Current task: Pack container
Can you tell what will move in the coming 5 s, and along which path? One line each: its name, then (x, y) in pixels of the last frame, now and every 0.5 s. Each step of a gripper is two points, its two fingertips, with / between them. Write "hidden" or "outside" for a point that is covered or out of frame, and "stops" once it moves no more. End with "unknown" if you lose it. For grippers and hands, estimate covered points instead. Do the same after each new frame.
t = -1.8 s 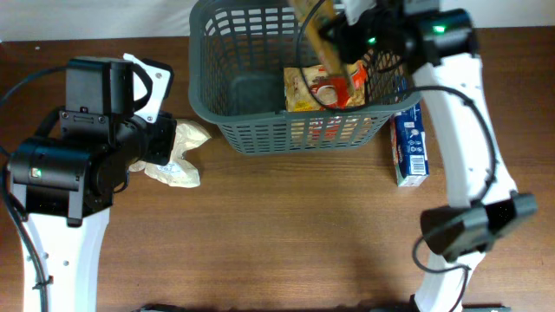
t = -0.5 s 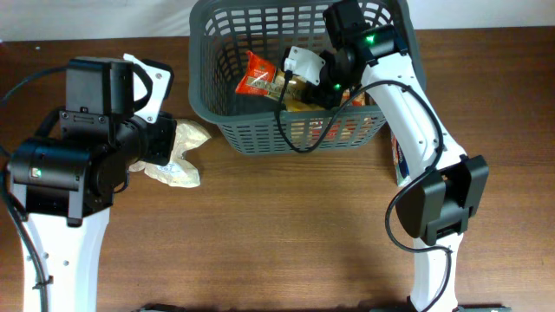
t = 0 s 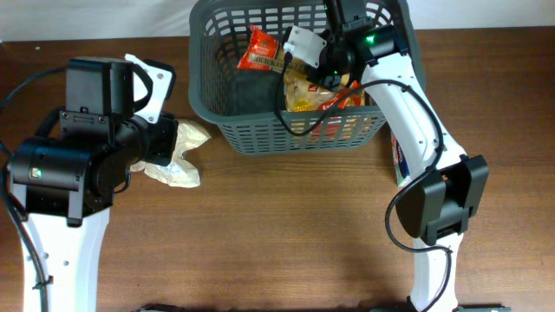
spaghetti packet: (301, 67) (302, 56) (289, 79) stops
blue tissue multipack: (408, 135) (408, 135) (408, 135) (408, 135) (408, 135) (408, 135) (408, 136) (453, 92) (426, 54) (347, 41) (309, 56)
robot's right gripper: (308, 66)/(308, 66) (312, 54)/(312, 53) (303, 62)/(325, 22) (418, 1)/outside (480, 73)/(516, 97) (403, 106)/(435, 117) (393, 126)/(416, 134) (424, 108)/(426, 109) outside (322, 41)/(323, 38) (303, 69)/(304, 67)

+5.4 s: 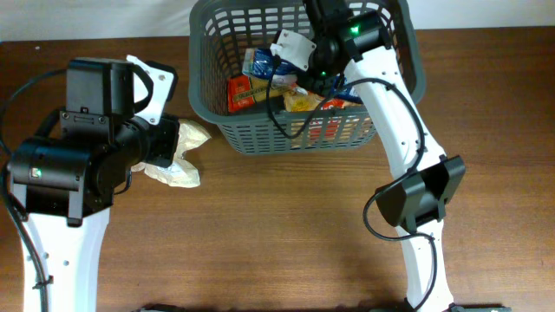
blue tissue multipack: (303, 77) (298, 85) (294, 92) (290, 97) stops
beige plastic pouch: (176, 153) (176, 153) (176, 153) (176, 153) (176, 153) (176, 153) (176, 153) (179, 153) (178, 147) (175, 135) (172, 119)
robot's left gripper: (151, 121)/(172, 127) (151, 121)/(172, 128) (150, 121)/(173, 128) (147, 120)/(176, 129) (123, 116)/(174, 124) (130, 137)/(173, 137) (153, 157)/(185, 156) (171, 160)/(198, 160) (165, 160)/(191, 161) (162, 155)/(185, 157) (168, 157)/(171, 158)
robot's right gripper: (303, 81)/(304, 78) (308, 102)/(321, 77) (325, 42)/(357, 9) (424, 4)/outside (532, 57)/outside (500, 93)/(538, 113) stops

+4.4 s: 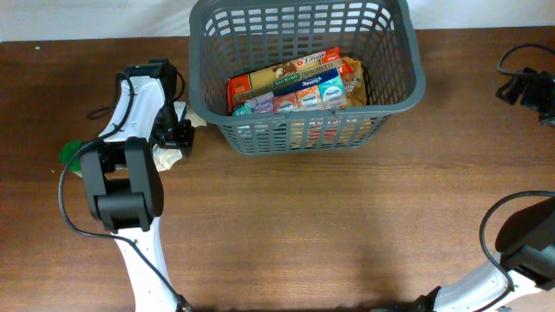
beige plastic pouch: (175, 139) (173, 122) (170, 106) (205, 51) (266, 20) (305, 59) (293, 68) (283, 75) stops
robot's left gripper: (162, 155)/(188, 156) (168, 157)/(171, 157) (175, 135)/(179, 135) (128, 19)/(134, 20) (249, 1)/(253, 7) (275, 56)/(280, 70) (228, 4)/(267, 41) (97, 58)/(153, 71) (105, 133)/(150, 130) (110, 154)/(151, 147) (113, 154)/(152, 146)

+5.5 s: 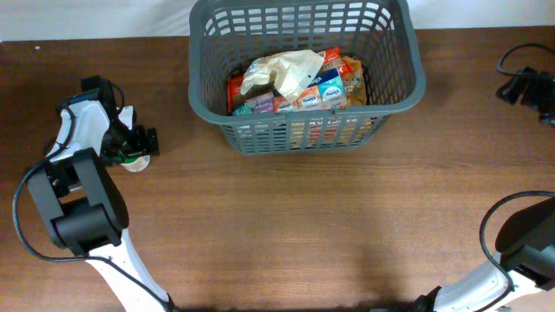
green-lidded white jar: (130, 153) (131, 154) (130, 151) (125, 145) hidden hidden hidden hidden (330, 106) stops
robot's left gripper: (120, 163)/(157, 155) (123, 164)/(155, 157) (127, 166)/(151, 161) (105, 129)/(132, 124) (112, 4)/(148, 11) (295, 14)/(310, 46) (329, 80)/(333, 107) (285, 26)/(317, 66) (124, 52)/(176, 62) (83, 149)/(129, 138) (59, 160)/(102, 145)

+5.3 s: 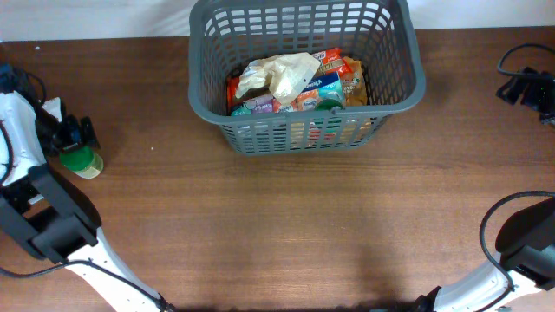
beige plastic pouch: (278, 77) (278, 77) (278, 77) (278, 77) (278, 77) (278, 77) hidden (265, 81) stops
green-lidded yellowish jar: (82, 159) (84, 161) (86, 162) hidden hidden (258, 37) (284, 84) (278, 112) (275, 117) stops
robot's left gripper: (59, 165)/(99, 148) (74, 178)/(111, 161) (81, 179)/(109, 167) (88, 182)/(110, 171) (80, 83)/(107, 77) (239, 29)/(263, 54) (280, 76)/(291, 101) (256, 72)/(283, 105) (163, 8)/(221, 30) (45, 40)/(108, 36) (42, 42)/(105, 37)
robot's right gripper: (500, 92)/(538, 113) (500, 92)/(538, 113) (500, 92)/(538, 113) (500, 92)/(538, 113) (500, 92)/(538, 113) (500, 92)/(538, 113) (500, 92)/(538, 113) (500, 92)/(538, 113) (500, 92)/(538, 113) (500, 92)/(538, 113) (492, 83)/(533, 101)

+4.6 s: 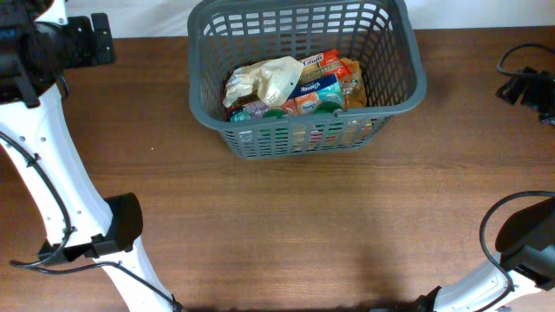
robot's left gripper: (42, 42)/(105, 37) (42, 42)/(105, 37) (42, 42)/(106, 37) (42, 42)/(106, 37) (42, 42)/(106, 37) (42, 42)/(106, 37) (42, 42)/(106, 37) (42, 42)/(106, 38) (38, 104)/(107, 97) (106, 140)/(164, 139) (133, 185)/(183, 182)
robot's right gripper: (500, 92)/(538, 113) (483, 72)/(528, 87) (447, 93)/(512, 82) (506, 170)/outside (416, 181)/(469, 178) (401, 188)/(447, 185) stops

